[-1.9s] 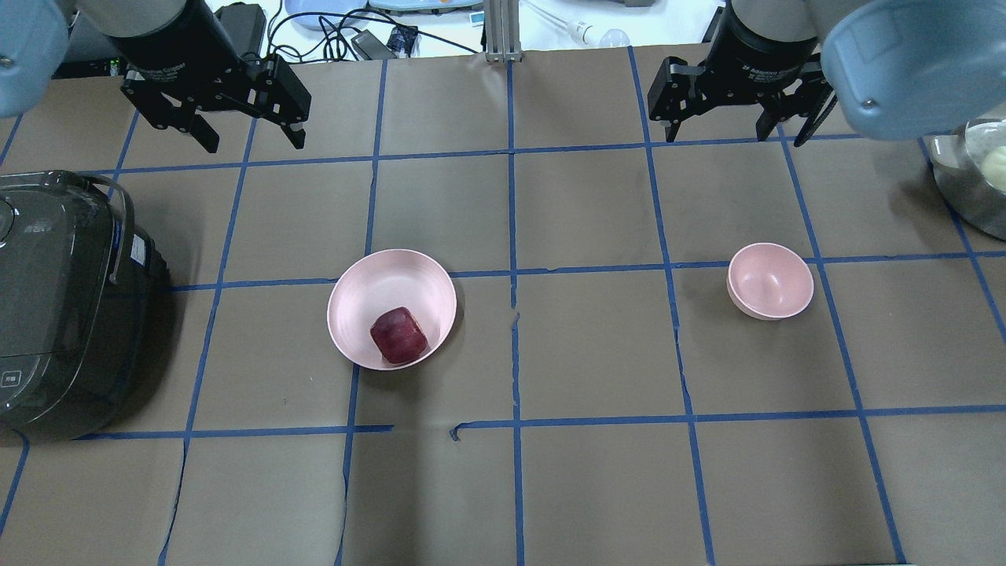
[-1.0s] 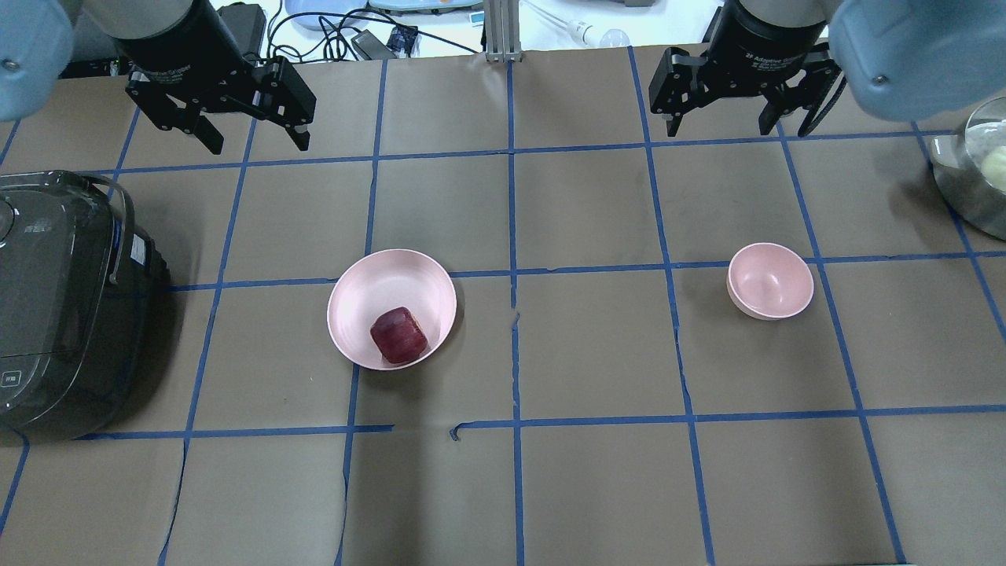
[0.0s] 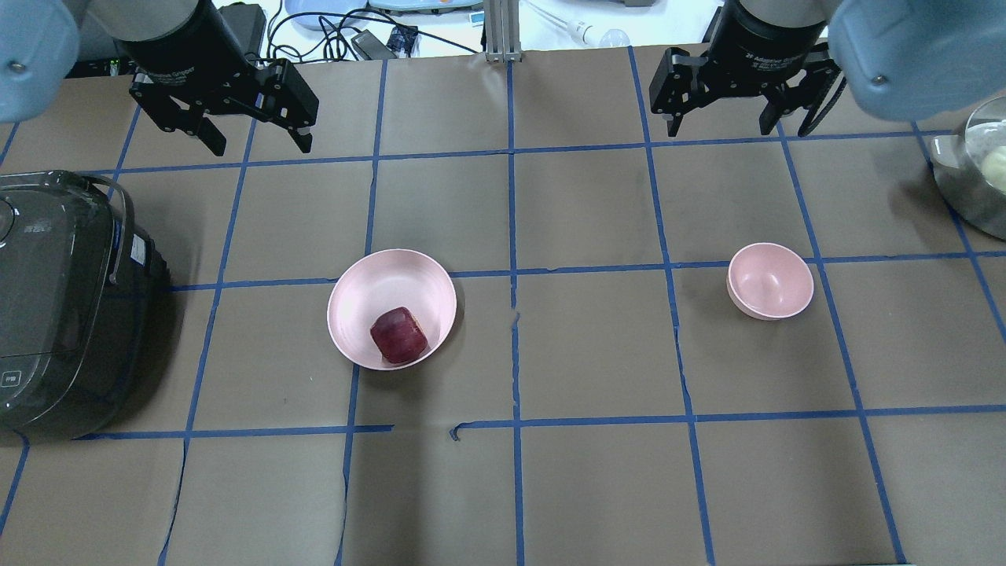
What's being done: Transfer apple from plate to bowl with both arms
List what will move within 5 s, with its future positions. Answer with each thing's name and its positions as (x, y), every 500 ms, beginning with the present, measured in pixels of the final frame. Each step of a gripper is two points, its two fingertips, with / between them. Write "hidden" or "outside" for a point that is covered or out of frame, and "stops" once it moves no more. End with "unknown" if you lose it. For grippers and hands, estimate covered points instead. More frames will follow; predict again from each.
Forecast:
dark red apple: (398, 335) (398, 335) (398, 335) (398, 335) (398, 335) (398, 335) (398, 335) (398, 335) (395, 295) (420, 234) (477, 213)
robot's left gripper: (226, 150)/(305, 146) (227, 151)/(306, 147) (228, 154)/(307, 150) (238, 159)/(316, 156) (324, 231)/(392, 231) (353, 287)/(412, 273) (362, 327)/(418, 307) (367, 335)/(419, 318) (372, 303)/(414, 294) (387, 204)/(433, 197) (454, 210)/(502, 200)
robot's right gripper: (674, 127)/(759, 127) (675, 129)/(759, 128) (675, 129)/(760, 129) (675, 129)/(760, 129) (675, 128)/(759, 128) (674, 129)/(759, 129) (674, 132)/(759, 131) (716, 148)/(796, 143) (785, 218)/(853, 215) (779, 281)/(833, 279) (790, 283)/(809, 283)

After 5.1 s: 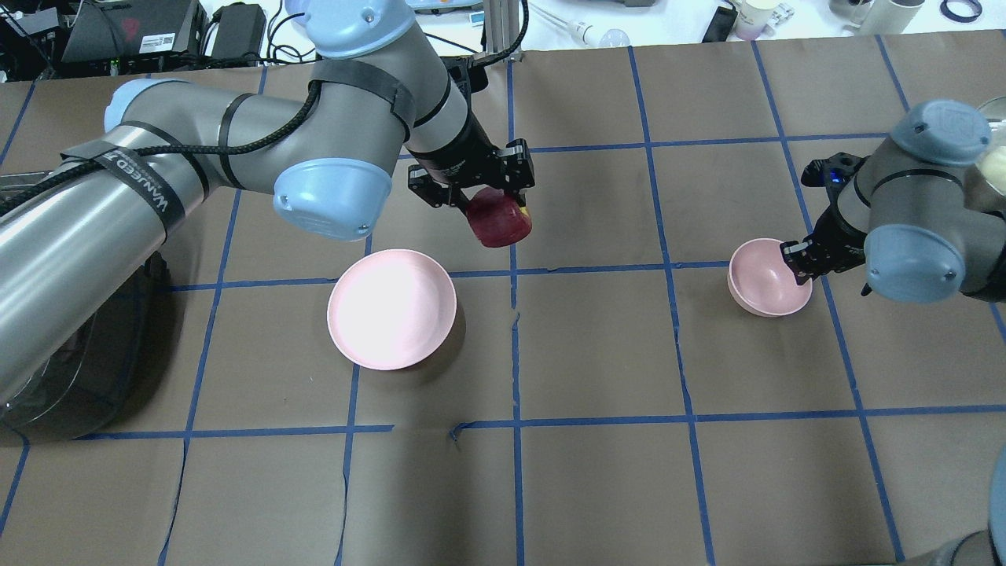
dark red apple: (498, 217) (508, 219) (507, 222) (507, 229) (514, 234) (548, 253) (579, 278) (590, 287) stops
small pink bowl: (770, 277) (716, 266) (639, 272) (602, 288) (598, 296) stops
robot's left gripper: (470, 210)/(517, 200) (483, 212)/(531, 201) (481, 213)/(529, 203) (479, 223)/(527, 213) (484, 228)/(531, 217) (523, 249)/(568, 236) (553, 275)/(597, 263) (562, 279)/(605, 269) (560, 280)/(608, 269) (540, 254)/(600, 246) (428, 216)/(492, 219)
robot's right gripper: (798, 279)/(804, 279) (756, 264)/(759, 264) (656, 275)/(659, 275) (629, 298)/(635, 299) (632, 256)/(674, 261) (670, 176)/(743, 180) (699, 148)/(784, 150) stops

